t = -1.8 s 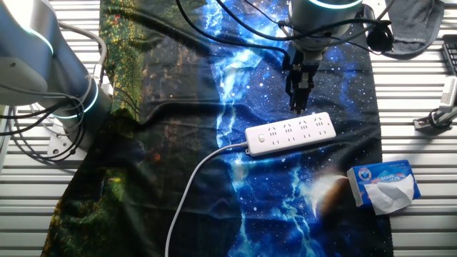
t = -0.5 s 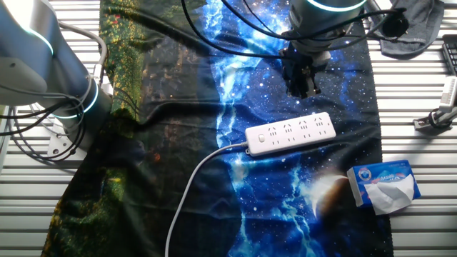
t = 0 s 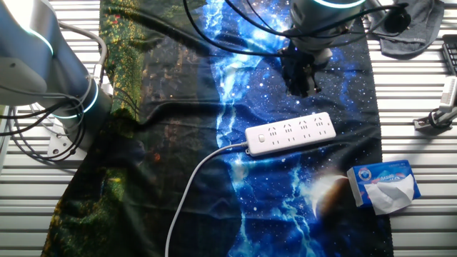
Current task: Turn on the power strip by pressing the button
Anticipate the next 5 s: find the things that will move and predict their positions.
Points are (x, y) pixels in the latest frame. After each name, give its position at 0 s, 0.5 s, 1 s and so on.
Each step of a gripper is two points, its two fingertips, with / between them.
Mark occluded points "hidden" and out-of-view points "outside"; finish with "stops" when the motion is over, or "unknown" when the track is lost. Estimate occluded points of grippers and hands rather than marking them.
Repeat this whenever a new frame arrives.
gripper: (290, 93)/(290, 93) (280, 93)/(280, 93) (272, 94)/(272, 94) (268, 94)/(268, 94) (264, 95)/(264, 95) (261, 97)/(261, 97) (258, 98)/(258, 98) (253, 102)/(253, 102) (251, 104)/(251, 104) (246, 110)/(254, 110) (240, 115)/(255, 114)

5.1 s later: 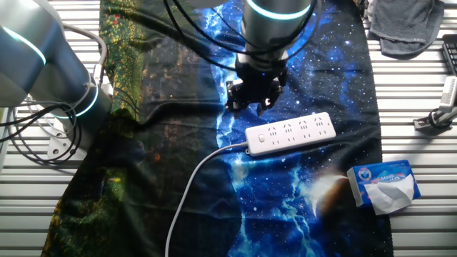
gripper: (239, 117)/(255, 115) (233, 122)/(256, 119) (231, 126)/(254, 123) (231, 127)/(254, 123) stops

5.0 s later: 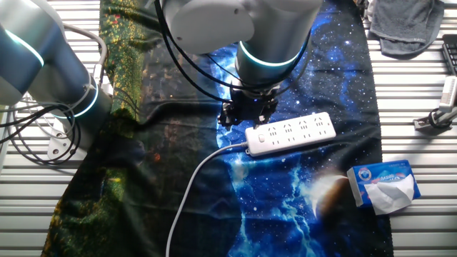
gripper: (230, 127)/(252, 126) (230, 129)/(252, 128) (230, 137)/(253, 136) (231, 140)/(253, 139) (234, 140)/(256, 139) (233, 140)/(255, 138) (235, 140)/(257, 138) stops

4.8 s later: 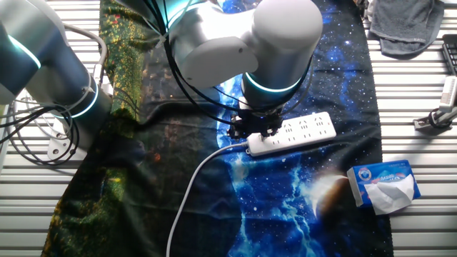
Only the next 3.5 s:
gripper: (239, 139)/(260, 137) (238, 141)/(259, 139) (237, 141)/(259, 139) (234, 137)/(256, 135) (231, 136)/(254, 134) (236, 132)/(249, 133) (241, 130)/(242, 130) (241, 129)/(241, 129)

